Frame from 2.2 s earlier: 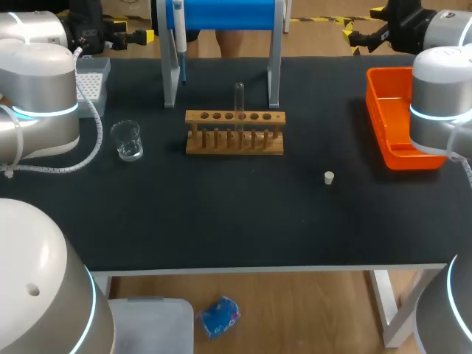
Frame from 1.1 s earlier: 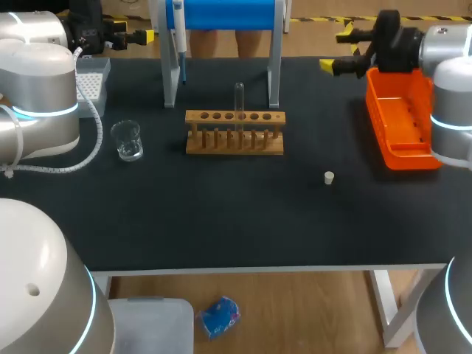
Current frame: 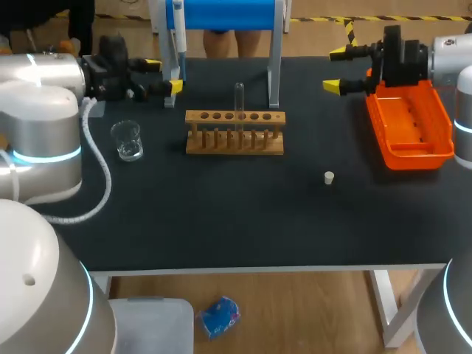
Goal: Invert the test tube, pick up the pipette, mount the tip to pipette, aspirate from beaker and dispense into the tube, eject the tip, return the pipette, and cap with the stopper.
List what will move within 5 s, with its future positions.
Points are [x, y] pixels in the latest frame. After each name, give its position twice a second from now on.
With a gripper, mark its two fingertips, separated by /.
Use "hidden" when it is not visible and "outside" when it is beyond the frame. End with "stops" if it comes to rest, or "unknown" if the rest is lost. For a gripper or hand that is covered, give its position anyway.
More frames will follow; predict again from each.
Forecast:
robot's left gripper: [160, 64]/[179, 80] [158, 70]/[176, 87] [180, 88]/[193, 111] [179, 98]/[194, 121] stops
robot's right gripper: [321, 84]/[326, 58] [321, 84]/[326, 58] [321, 84]/[326, 58] [315, 83]/[318, 56] [272, 83]/[269, 56] [249, 96]/[242, 71] [240, 110]/[232, 87] [234, 109]/[228, 87] [234, 111]/[229, 92] [230, 103]/[229, 97] [231, 99]/[230, 93]

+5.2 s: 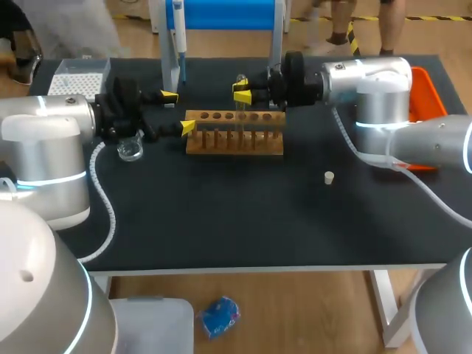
clear glass test tube: [240, 108] [241, 101] [243, 96] [244, 92] [247, 85] [251, 80] [254, 78] [258, 80] [260, 81] [263, 86] [262, 89]
robot's right gripper: [231, 95]/[230, 90] [233, 87]/[231, 81] [234, 82]/[233, 77] [236, 77]/[234, 71] [239, 69]/[237, 64] [244, 62]/[242, 56] [246, 60]/[244, 55] [246, 55]/[245, 54] [244, 52]/[244, 56] [248, 60]/[248, 66] [245, 66]/[245, 72]

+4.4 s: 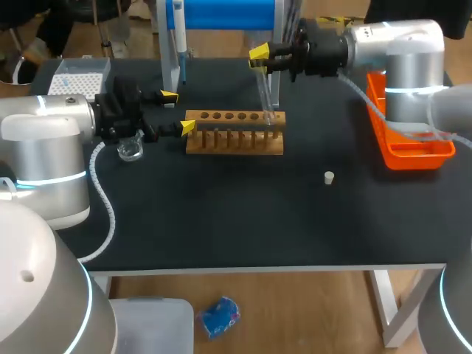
robot's left gripper: [178, 98]/[194, 121] [178, 98]/[194, 121] [178, 98]/[194, 121] [184, 88]/[199, 116] [187, 85]/[203, 120] [208, 89]/[218, 130] [225, 90]/[225, 125] [242, 102]/[238, 131] [268, 92]/[261, 122] [284, 93]/[276, 123] [282, 91]/[276, 121]
robot's right gripper: [247, 56]/[247, 63] [246, 63]/[245, 70] stops

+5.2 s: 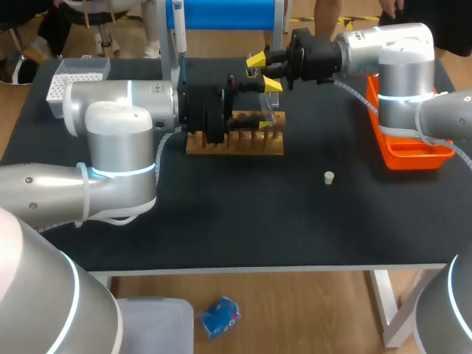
clear glass test tube: [262, 90] [262, 90] [262, 90] [262, 90] [262, 90] [262, 90] [262, 90] [262, 90] [262, 85] [264, 62] [262, 52]
robot's left gripper: [282, 91]/[276, 118] [281, 101]/[280, 108] [281, 101]/[280, 108] [281, 101]/[280, 108] [281, 101]/[280, 108] [281, 101]/[280, 108] [281, 101]/[279, 108] [281, 101]/[279, 108] [281, 101]/[279, 108] [276, 53]/[275, 63] [272, 45]/[272, 55]
robot's right gripper: [244, 65]/[244, 72] [244, 65]/[244, 72] [245, 55]/[244, 81] [254, 50]/[253, 75] [295, 60]/[293, 69] [292, 81]/[295, 69] [300, 116]/[297, 89] [297, 117]/[293, 90] stops

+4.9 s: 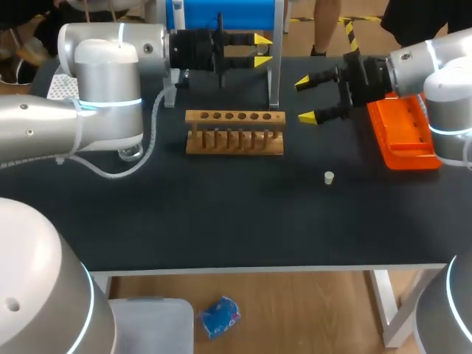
clear glass test tube: [263, 52] [261, 55] [257, 64] [254, 74] [254, 76] [253, 78] [249, 81] [245, 84] [244, 88] [243, 93] [242, 96]
robot's left gripper: [272, 45]/[272, 55] [273, 47]/[273, 56] [274, 48]/[275, 56] [268, 57]/[270, 64] [270, 58]/[272, 64] [265, 54]/[267, 58] [258, 56]/[260, 61] [256, 60]/[258, 65] [254, 63]/[256, 69] [254, 70]/[256, 75] [254, 74]/[256, 80]

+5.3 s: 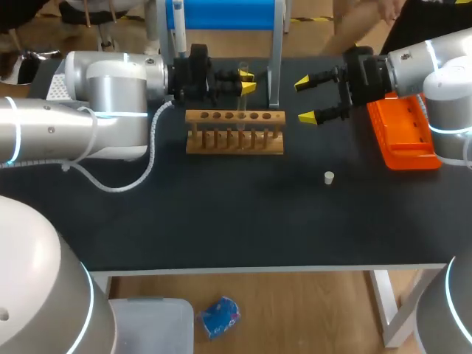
clear glass test tube: [242, 97] [241, 102] [240, 106] [241, 110] stops
robot's left gripper: [254, 79]/[256, 84] [253, 85]/[254, 90] [251, 87]/[252, 92] [249, 89]/[251, 95] [247, 75]/[253, 97] [237, 68]/[244, 93] [213, 62]/[220, 87] [203, 61]/[211, 87] [175, 52]/[189, 75] [73, 64]/[97, 79] [44, 82]/[75, 89]

